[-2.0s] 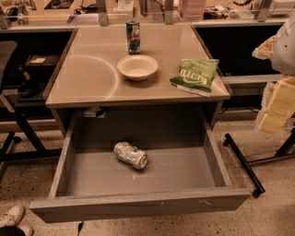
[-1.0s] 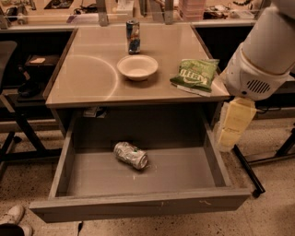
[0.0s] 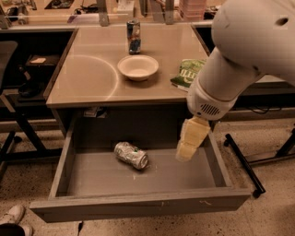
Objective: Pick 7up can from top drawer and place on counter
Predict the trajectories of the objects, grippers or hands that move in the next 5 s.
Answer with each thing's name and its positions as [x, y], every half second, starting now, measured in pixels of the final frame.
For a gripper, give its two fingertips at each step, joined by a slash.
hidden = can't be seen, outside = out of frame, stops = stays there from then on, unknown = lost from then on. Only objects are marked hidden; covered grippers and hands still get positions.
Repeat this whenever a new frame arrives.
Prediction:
robot gripper with yellow fingers: [182, 159]/[190, 100] [158, 165]/[171, 111] [157, 166]/[171, 113] [134, 177]/[154, 130] [119, 177]/[141, 134] [118, 177]/[140, 136] [116, 177]/[138, 141] [116, 178]/[139, 145] [113, 179]/[137, 148] [119, 174]/[135, 152] [123, 171]/[133, 153]

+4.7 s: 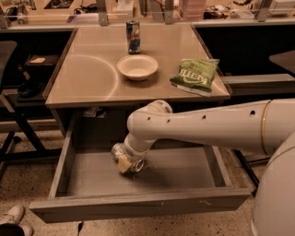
silver 7up can: [128, 158] [127, 157] [125, 149] [119, 134] [108, 115] [96, 97] [90, 84] [87, 76] [83, 76] [78, 78] [77, 79]
robot gripper with yellow fingers: [122, 171]/[133, 154] [123, 170]/[133, 153] [121, 162]/[131, 145] [114, 148]/[126, 130] [103, 130]/[114, 112] [92, 112]/[102, 94] [86, 99]/[96, 81] [83, 89]/[93, 73] [79, 87]/[89, 73] [74, 89]/[84, 75] [72, 90]/[82, 76]

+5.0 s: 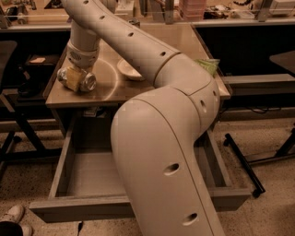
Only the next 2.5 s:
robot gripper with yellow fingers: [72, 90]/[82, 76] [72, 90]/[82, 76] [67, 92]/[87, 71] [59, 88]/[90, 59] [54, 67]/[83, 37] [48, 46]/[76, 16]

